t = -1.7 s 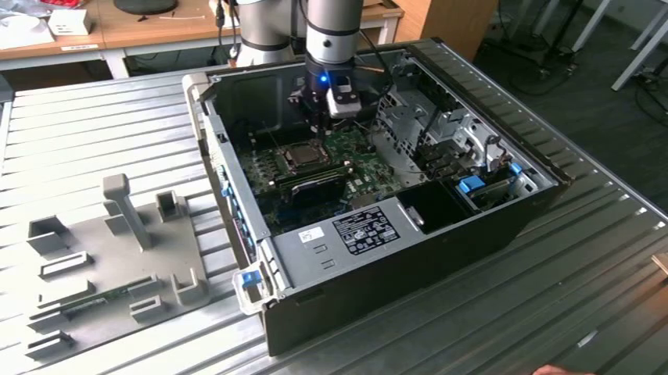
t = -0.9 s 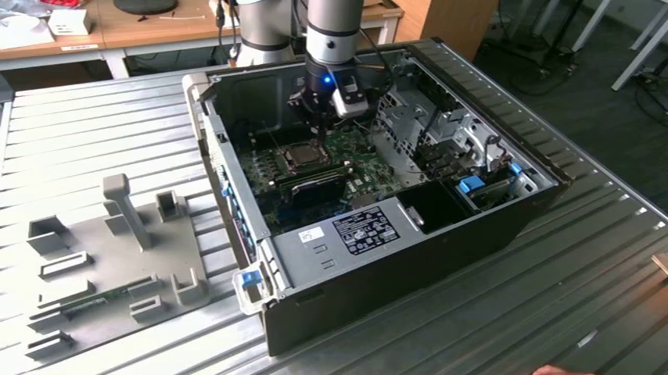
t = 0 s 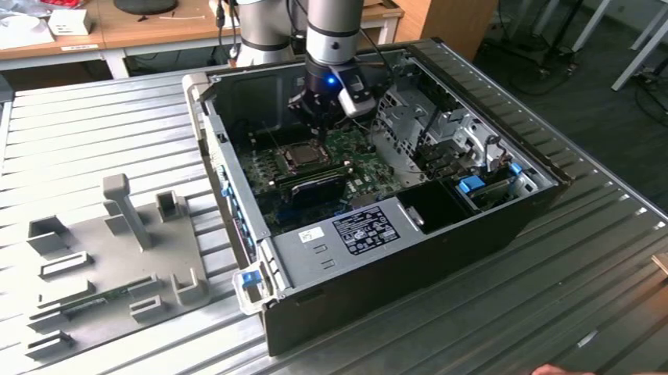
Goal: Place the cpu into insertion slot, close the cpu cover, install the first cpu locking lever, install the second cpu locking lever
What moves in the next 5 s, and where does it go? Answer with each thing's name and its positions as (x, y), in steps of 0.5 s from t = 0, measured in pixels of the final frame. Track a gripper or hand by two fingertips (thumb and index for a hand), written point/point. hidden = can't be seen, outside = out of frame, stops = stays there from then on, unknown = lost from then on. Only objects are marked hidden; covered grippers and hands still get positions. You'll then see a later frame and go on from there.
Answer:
human hand on the right: outside (637, 373)/(616, 373) (632, 373)/(609, 373) (624, 373)/(598, 373) (614, 373)/(588, 373) (608, 373)/(581, 373) (605, 373)/(578, 373) (604, 373)/(577, 373) (603, 373)/(576, 373) (603, 373)/(575, 373) (599, 373)/(570, 373)
gripper: (322, 140)/(321, 140) (322, 140)/(321, 140) (321, 140)/(321, 140) (321, 140)/(321, 140) (321, 140)/(321, 140) (318, 141)/(318, 141) (314, 142)/(314, 142) (310, 143)/(310, 143) (306, 145)/(305, 145) (301, 147)/(301, 147) (298, 148)/(298, 148)

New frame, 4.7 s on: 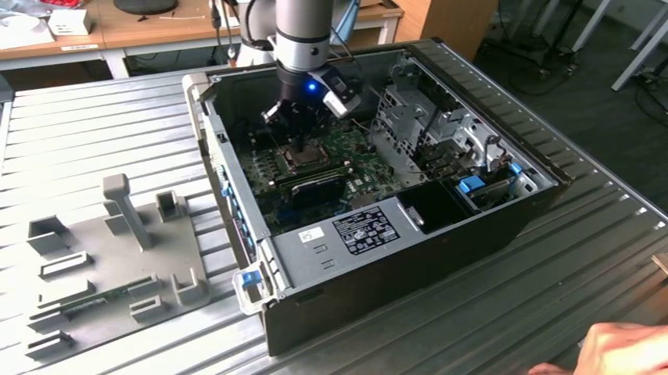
human hand on the right: (602, 373)/(574, 373) (596, 373)/(568, 373) (590, 373)/(562, 373) (584, 373)/(555, 373) (579, 373)/(549, 373) (574, 373)/(543, 373) (569, 373)/(538, 373) (565, 373)/(532, 373) (560, 373)/(527, 373) stops

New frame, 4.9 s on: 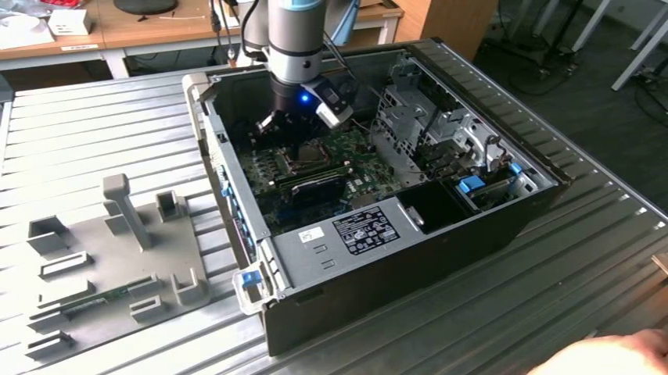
human hand on the right: (558, 373)/(527, 373) (558, 373)/(526, 373) (558, 373)/(526, 373) (558, 373)/(526, 373) (558, 373)/(526, 373) (562, 373)/(531, 373) (567, 373)/(536, 373) (569, 373)/(539, 373) stops

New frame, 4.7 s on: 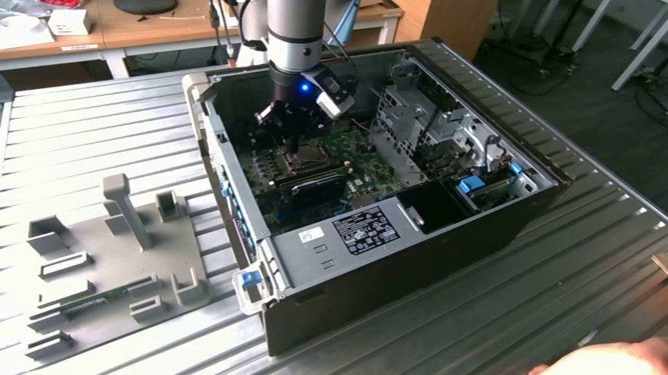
human hand on the right: (573, 373)/(543, 373) (574, 373)/(544, 373) (575, 373)/(546, 373) (576, 373)/(547, 373) (577, 373)/(548, 373) (582, 373)/(554, 373) (584, 373)/(558, 373) (584, 373)/(557, 373) outside outside outside

